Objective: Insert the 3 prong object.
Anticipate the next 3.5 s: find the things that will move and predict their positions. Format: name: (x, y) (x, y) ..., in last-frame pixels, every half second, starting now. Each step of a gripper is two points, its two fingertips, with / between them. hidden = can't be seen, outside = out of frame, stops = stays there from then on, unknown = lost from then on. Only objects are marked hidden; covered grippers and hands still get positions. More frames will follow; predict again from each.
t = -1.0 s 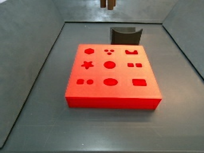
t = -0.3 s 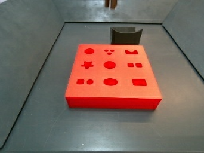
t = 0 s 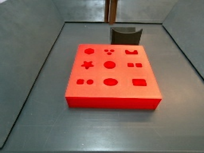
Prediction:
brown three-prong peg: (112, 5) (116, 17) (117, 26) (114, 28) (114, 32) (110, 34) (108, 36) (108, 40)
gripper: outside (124, 14)/(111, 13) (123, 24)/(111, 23) (120, 26)/(108, 26) (120, 31)/(108, 30) (117, 33)/(105, 32) (114, 34)/(102, 33) (113, 39)/(102, 38)

